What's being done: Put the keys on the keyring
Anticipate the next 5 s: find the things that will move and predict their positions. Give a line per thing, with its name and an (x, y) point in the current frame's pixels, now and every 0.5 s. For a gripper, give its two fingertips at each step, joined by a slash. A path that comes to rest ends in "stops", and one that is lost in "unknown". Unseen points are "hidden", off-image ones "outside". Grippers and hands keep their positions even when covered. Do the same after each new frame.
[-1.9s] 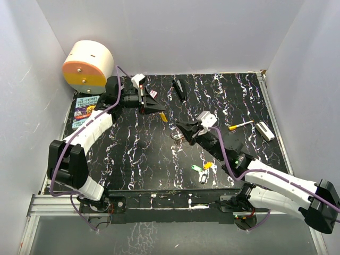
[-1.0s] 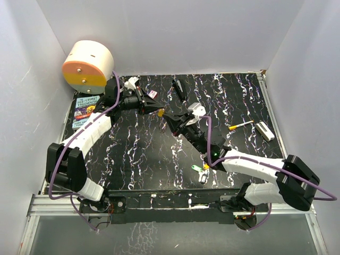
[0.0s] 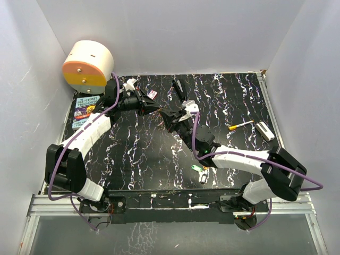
key with yellow tag: (160, 110) (159, 109) (159, 109) (160, 109) (161, 109) (162, 108) (162, 104) (162, 104) (161, 105) (160, 107) (159, 108)
robot's left gripper: (163, 106)/(163, 106) (162, 105)/(162, 104) (162, 105)/(162, 104) (162, 106)/(162, 105) (163, 106)/(163, 105) (163, 103)/(163, 102) (162, 98)/(163, 97) (162, 100)/(162, 98) (161, 102)/(162, 101) stops

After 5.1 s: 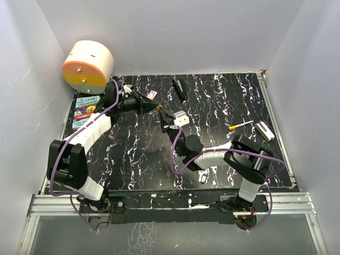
robot's right gripper: (159, 109)/(161, 108) (159, 109)/(161, 108) (159, 109)/(160, 109) (158, 110)/(159, 110) (158, 111)/(159, 110) (159, 109)/(160, 109) (165, 109)/(166, 109) (167, 110)/(169, 109) (158, 111)/(160, 110) stops

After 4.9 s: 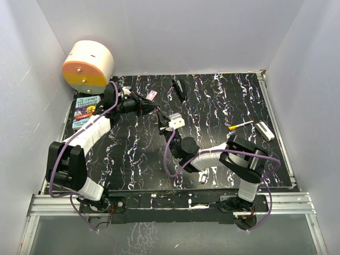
key with yellow tag: (158, 110) (143, 130) (140, 133) (140, 133) hidden (140, 133) stops
large metal keyring: (159, 120) (169, 114) (180, 112) (182, 118) (193, 124) (202, 128) (204, 131) (208, 131) (210, 130) stops
robot's left gripper: (160, 106)/(160, 104) (160, 107)/(160, 106) (143, 103)/(145, 101) (128, 123)/(137, 123) (153, 130)/(159, 133) (179, 149)/(184, 156) (187, 158)/(191, 167) (194, 163)/(198, 173) (196, 161)/(199, 170) (200, 165)/(203, 173) (203, 168)/(204, 171)
robot's right gripper: (158, 110)/(159, 110) (171, 103)/(172, 102) (183, 102)/(184, 102) (187, 107)/(188, 107) (197, 115)/(198, 115) (211, 119)/(212, 119) (209, 122)/(210, 122) (213, 120)/(215, 120) (217, 121)/(219, 121) stops

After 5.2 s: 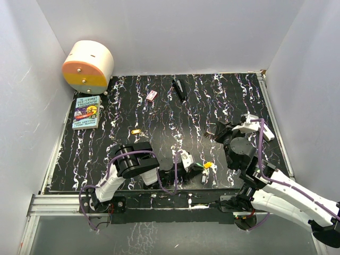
key with green tag: (200, 166) (197, 158) (190, 131) (175, 112) (178, 105) (184, 102) (182, 104) (181, 106) stops
large metal keyring: (211, 130) (211, 130) (210, 130) (204, 130) (198, 127) (188, 128) (185, 123) (182, 118) (180, 117) stops
robot's left gripper: (204, 169)/(204, 170) (201, 161)/(201, 162) (189, 122)/(190, 123) (175, 110)/(176, 110) (182, 105)/(182, 104) (184, 98)/(185, 97) (183, 100)/(183, 99) stops
robot's right gripper: (218, 121)/(219, 121) (221, 121)/(222, 121) (218, 119)/(220, 120) (209, 119)/(210, 119) (201, 115)/(202, 114) (191, 116)/(192, 116) (184, 112)/(185, 111) (182, 107)/(183, 107) (182, 106)/(183, 105) stops

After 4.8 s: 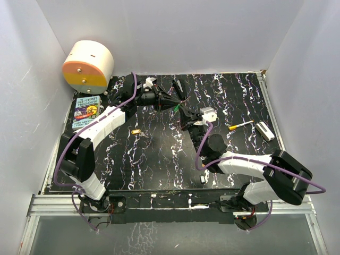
robot's left gripper: (181, 103)/(181, 102) (182, 101)/(182, 100) (182, 100)/(182, 99) (180, 99)/(180, 98) (178, 99)/(178, 98) (178, 98)/(178, 97) (184, 102)/(185, 101) (181, 99)/(181, 98) (178, 97)/(178, 96) stops
robot's right gripper: (180, 105)/(182, 105) (180, 105)/(181, 105) (180, 104)/(182, 104) (178, 103)/(179, 103) (176, 104)/(177, 103) (173, 103)/(174, 103) (175, 110)/(176, 109) (195, 107)/(196, 107) (180, 115)/(189, 110) (170, 119)/(178, 114) (170, 115)/(171, 114)

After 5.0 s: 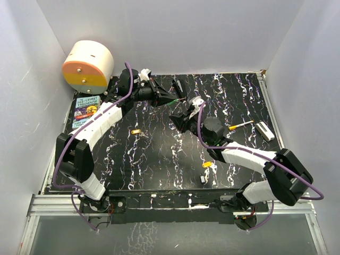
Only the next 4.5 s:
key with green tag: (177, 101) (175, 103) (173, 125) (166, 142) (165, 147) (166, 148) (168, 140) (173, 135) (175, 133) (176, 132)
large metal keyring: (177, 113) (175, 115) (171, 124) (170, 136) (171, 138) (170, 135) (182, 137) (187, 138) stops
robot's left gripper: (176, 98)/(176, 97) (176, 99)/(176, 98) (163, 108)/(164, 107) (158, 124)/(163, 121) (136, 117)/(141, 115) (129, 123)/(135, 121) (128, 122)/(135, 120) (127, 121)/(134, 119) (123, 121)/(137, 119) (119, 119)/(136, 117)
robot's right gripper: (170, 115)/(171, 114) (166, 118)/(171, 114) (169, 120)/(170, 120) (167, 136)/(168, 136) (169, 137)/(170, 136) (169, 135)/(170, 135) (174, 131)/(174, 131) (182, 135)/(185, 136) (187, 123)/(201, 126) (197, 109)/(213, 113)

